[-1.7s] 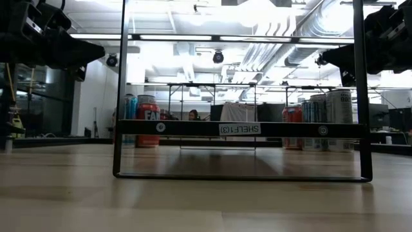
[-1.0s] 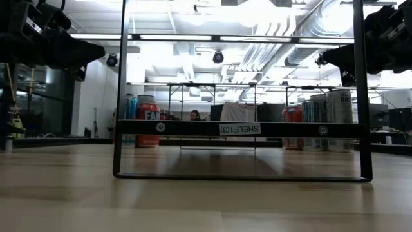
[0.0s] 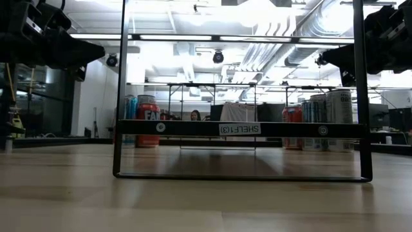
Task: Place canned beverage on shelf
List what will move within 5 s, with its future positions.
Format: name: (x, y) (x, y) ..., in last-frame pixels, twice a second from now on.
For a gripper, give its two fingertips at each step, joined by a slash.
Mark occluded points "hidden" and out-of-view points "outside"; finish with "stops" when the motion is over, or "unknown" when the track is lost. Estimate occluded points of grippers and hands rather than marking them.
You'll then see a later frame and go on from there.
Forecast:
robot's right gripper: (322, 58)/(322, 58) (322, 58)/(322, 58) (322, 58)/(322, 58) (322, 58)/(322, 58) (322, 58)/(322, 58) (322, 58)/(322, 58) (322, 58)/(322, 58) (322, 46)/(322, 46) outside (303, 26)/(313, 37) (328, 70)/(351, 72)

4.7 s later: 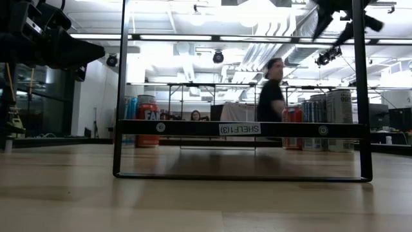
tall white can with palm tree logo: (340, 121) (340, 121) (340, 121) (340, 121) (340, 121) (340, 121) (340, 121) (342, 114) (344, 96) (295, 30) (256, 48)
robot's right gripper: (315, 46)/(333, 52) (327, 76)/(351, 77) (324, 75)/(347, 77) (324, 76)/(346, 78) (325, 76)/(354, 78) (323, 93)/(352, 90) (328, 102)/(357, 98) (328, 109)/(352, 105) (340, 97)/(358, 95) (297, 6)/(302, 25) (260, 36)/(256, 44)

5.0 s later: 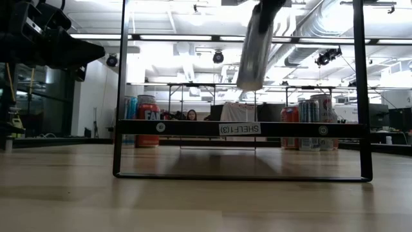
tall white can with palm tree logo: (256, 48) (241, 64) (226, 81) (214, 94) (213, 94) (215, 93) (212, 94) (211, 96) (208, 95) stops
robot's right gripper: (260, 36)/(256, 44) (222, 69)/(218, 69) (220, 78)/(217, 79) (220, 79)/(217, 80) (218, 79)/(217, 81) (218, 77)/(217, 81) (214, 77)/(214, 80) (212, 70)/(212, 71) (218, 40)/(221, 51) (242, 30)/(242, 53) (221, 18)/(226, 51)

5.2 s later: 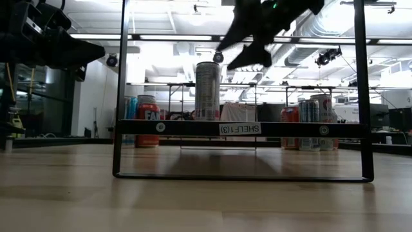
tall white can with palm tree logo: (207, 94) (207, 94) (207, 95) (203, 98) (203, 98) (199, 98) (194, 98) (189, 99) stops
robot's left gripper: (105, 53)/(105, 53) (105, 53)/(105, 53) (105, 53)/(105, 53) (105, 53)/(105, 53) (105, 53)/(105, 53) (105, 53)/(105, 53) (105, 53)/(105, 53) (105, 53)/(105, 53) (105, 53)/(105, 53) (107, 30)/(107, 30) (107, 12)/(106, 12)
robot's right gripper: (218, 57)/(226, 72) (213, 90)/(213, 91) (214, 98)/(214, 98) (215, 96)/(215, 96) (212, 101)/(212, 101) (198, 103)/(198, 103) (205, 106)/(205, 106) (200, 101)/(200, 101) (206, 94)/(206, 94) (242, 48)/(242, 48) (283, 31)/(283, 31)

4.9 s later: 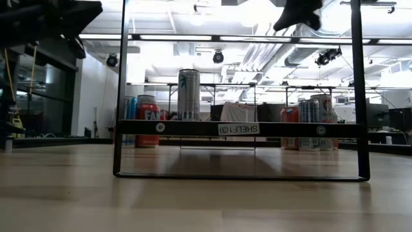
silver can with red lettering: (146, 121) (146, 121) (146, 121) (146, 121) (146, 121) (148, 120) (150, 114) (176, 76) (208, 29) (222, 28) (210, 82)
robot's left gripper: (104, 9)/(104, 9) (128, 23)/(131, 15) (144, 61)/(157, 56) (140, 91)/(154, 90) (140, 104)/(155, 103) (144, 103)/(156, 102) (145, 99)/(154, 99) (154, 48)/(163, 44) outside (207, 4)/outside (214, 68)/(219, 62)
robot's right gripper: (276, 30)/(276, 30) (294, 31)/(294, 31) (299, 34)/(299, 34) (298, 34)/(298, 34) (297, 34)/(297, 34) (297, 34)/(297, 34) (297, 34)/(297, 34) (295, 32)/(295, 32) stops

